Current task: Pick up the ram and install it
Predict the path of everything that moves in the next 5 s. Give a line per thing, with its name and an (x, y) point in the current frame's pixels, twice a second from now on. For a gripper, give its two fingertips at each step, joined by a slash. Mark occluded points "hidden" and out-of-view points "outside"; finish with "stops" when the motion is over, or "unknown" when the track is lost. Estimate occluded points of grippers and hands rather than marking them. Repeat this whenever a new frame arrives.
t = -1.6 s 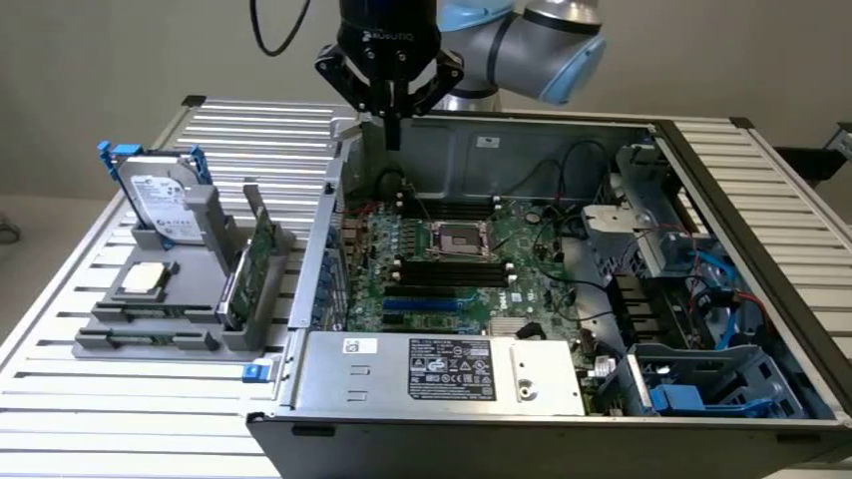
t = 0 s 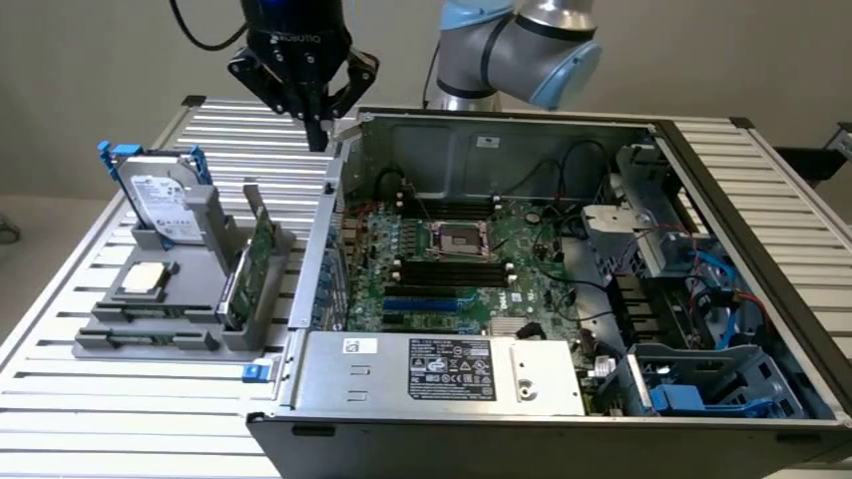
gripper: (320, 144)/(319, 144) (297, 147)/(296, 147) (274, 151)/(273, 151) (251, 155)/(250, 155) (227, 160)/(227, 160) (204, 165)/(203, 165) (185, 173)/(184, 173) (167, 181)/(166, 181) (153, 189)/(152, 189) (141, 198)/(140, 198) (129, 208)/(128, 208)

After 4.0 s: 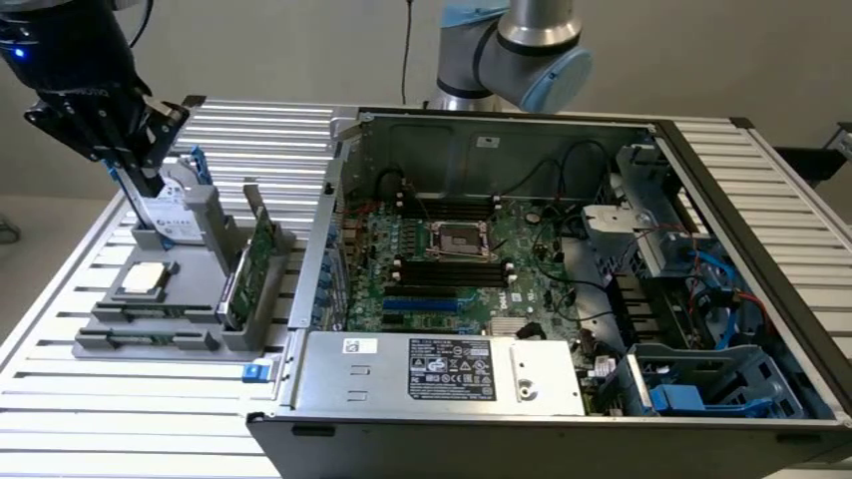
gripper: (153, 189)/(152, 189) (141, 198)/(140, 198) (129, 208)/(128, 208) (119, 216)/(119, 216) stops

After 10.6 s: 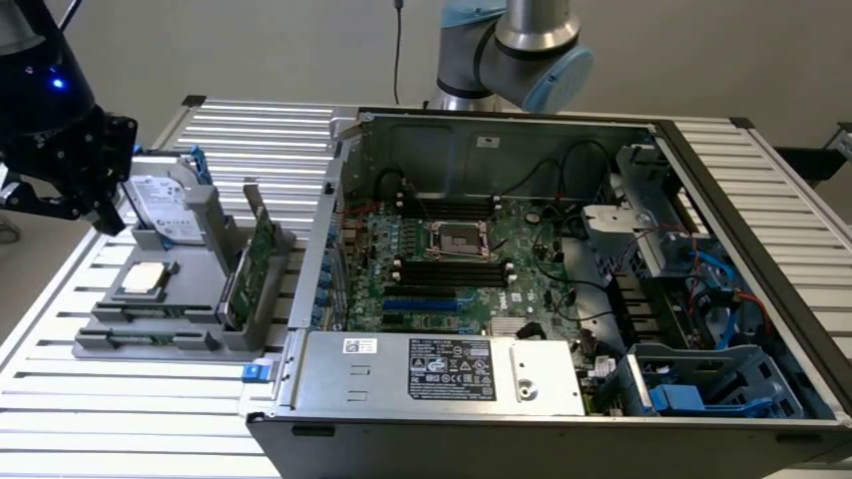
gripper: (111, 228)/(110, 229) (112, 230)/(111, 231) (113, 233)/(113, 233) (118, 231)/(111, 241) (121, 234)/(112, 249) (123, 242)/(114, 257) (123, 249)/(114, 265) (124, 257)/(115, 273) (124, 265)/(116, 281) (126, 273)/(118, 289) (128, 281)/(120, 297)

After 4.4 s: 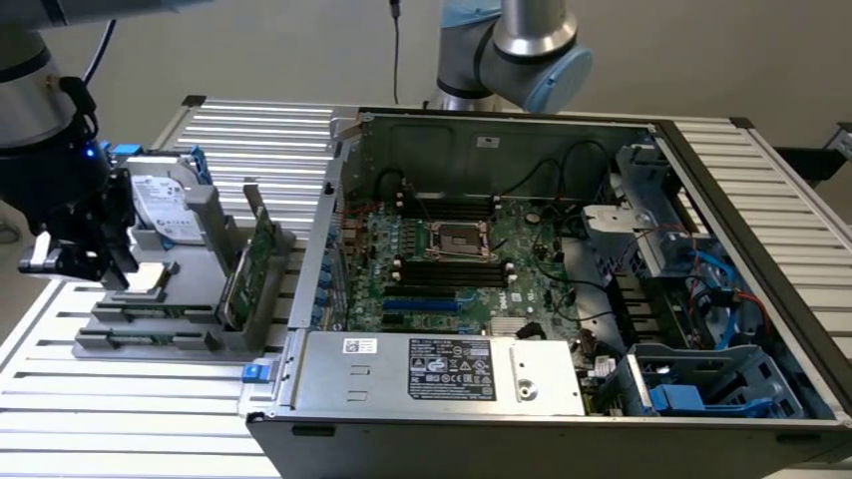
gripper: (126, 271)/(117, 287) (128, 279)/(120, 295) (131, 287)/(122, 303) (133, 294)/(125, 310) (136, 301)/(128, 318) (138, 308)/(131, 324) (141, 313)/(134, 329) (145, 318)/(137, 334) (148, 322)/(141, 339) (151, 327)/(144, 343) (153, 331)/(147, 347)

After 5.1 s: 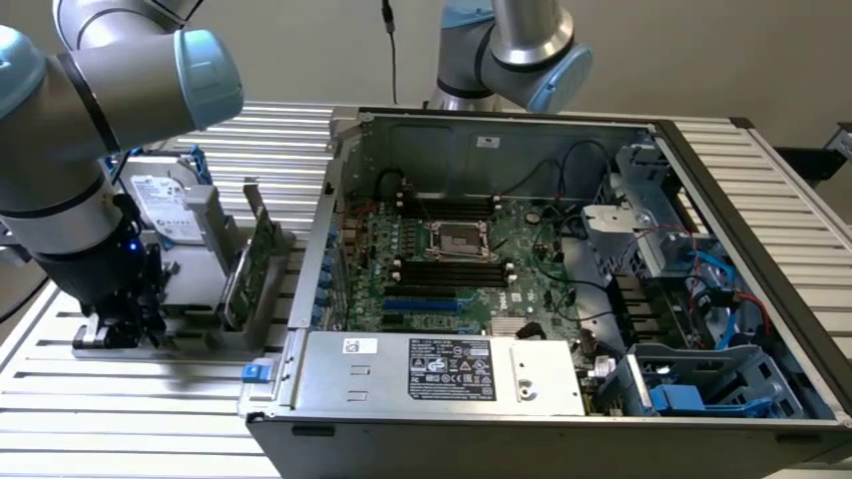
green RAM stick: (145, 338) (145, 338) (145, 338) (145, 338) (143, 335) (138, 328) (130, 317) (123, 305) (126, 291) (134, 279) (144, 266)
gripper: (153, 331)/(147, 347) (154, 331)/(147, 347) (153, 333)/(148, 345) (151, 337)/(150, 340) (150, 336)/(149, 339) (145, 329)/(144, 332) (137, 318)/(136, 321) (129, 306)/(128, 309) (128, 293)/(126, 296) (139, 279)/(138, 282) (153, 263)/(152, 267)

